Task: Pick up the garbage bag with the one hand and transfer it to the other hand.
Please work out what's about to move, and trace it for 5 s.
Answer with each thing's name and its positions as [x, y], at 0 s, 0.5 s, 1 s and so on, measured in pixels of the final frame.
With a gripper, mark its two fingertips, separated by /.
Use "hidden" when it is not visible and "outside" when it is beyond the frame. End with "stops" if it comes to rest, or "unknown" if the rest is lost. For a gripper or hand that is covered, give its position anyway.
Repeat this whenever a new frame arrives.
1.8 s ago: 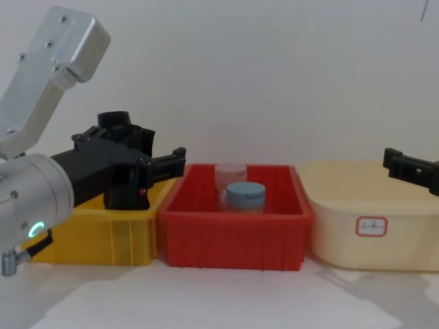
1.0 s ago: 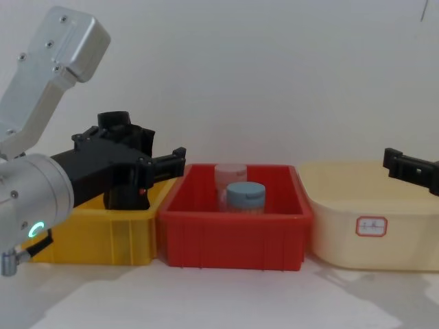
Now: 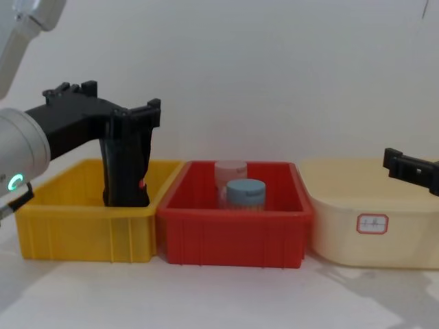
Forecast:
black garbage bag roll: [128, 188] [128, 188] [128, 188] [128, 188] [128, 188] [129, 186] [130, 185] [147, 128] [173, 75] [238, 48] [308, 56]
robot's left gripper: [97, 84]/[157, 103] [83, 75]/[143, 93] [79, 102]/[137, 119] [88, 122]/[146, 138] [91, 139]/[147, 152] [112, 149]/[162, 160] [130, 145]/[157, 150] [139, 103]/[160, 105] [170, 27]/[190, 26] outside [319, 9]/[340, 3]

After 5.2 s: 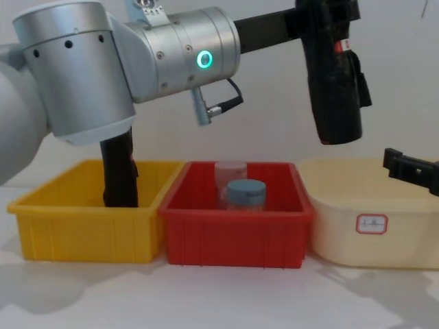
black garbage bag roll: [333, 61] [345, 62] [349, 63] [350, 64] [351, 64] [351, 64] [351, 64] [351, 64] [355, 61] [367, 57] [398, 60]
robot's left gripper: [334, 12]/[355, 6] [349, 12]/[371, 7] [353, 11]/[376, 6] [355, 11]/[377, 6] [355, 11]/[378, 6] [355, 11]/[378, 6] [355, 11]/[378, 6] [355, 11]/[378, 6] [354, 11]/[381, 6] [341, 14]/[396, 2] [338, 15]/[399, 2]
robot's right gripper: [385, 160]/outside [385, 160]/outside [379, 151]/outside [350, 137]/[408, 119] [334, 132]/[388, 113] [332, 126]/[385, 108] [320, 122]/[371, 108] [323, 121]/[356, 112] [328, 117]/[356, 110] [335, 111]/[364, 105] [368, 109]/[397, 104]

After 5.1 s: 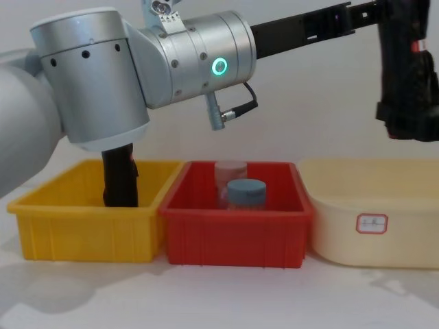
black garbage bag roll: [407, 62] [438, 77] [438, 161] hidden hidden hidden hidden hidden hidden hidden hidden
robot's left gripper: [338, 15]/[399, 2] [338, 15]/[399, 2] [338, 15]/[399, 2] [300, 8]/outside [215, 9]/[268, 1] [176, 23]/[228, 18] [165, 27]/[217, 24] [162, 28]/[214, 25] stops
robot's right gripper: [379, 112]/[408, 106] [424, 127]/outside outside [437, 96]/outside [379, 86]/[427, 73] [319, 99]/[362, 86] [279, 118]/[319, 102] [242, 146]/[279, 127] [229, 169]/[264, 148] [229, 177]/[262, 155] [225, 188]/[257, 163]

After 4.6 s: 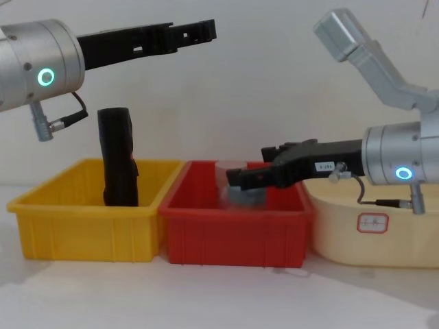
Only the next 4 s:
blue-lidded jar: [246, 214] [246, 214] [246, 214] [247, 213] [248, 210] [266, 179] [294, 132] [312, 155] [327, 197]
robot's right gripper: [228, 179]/[261, 157] [225, 189]/[257, 164] [226, 201]/[255, 173] [228, 203]/[254, 178] [233, 200]/[254, 181] [235, 168]/[256, 151] [272, 111]/[297, 97] [330, 119]/[357, 106] [355, 135]/[396, 118]

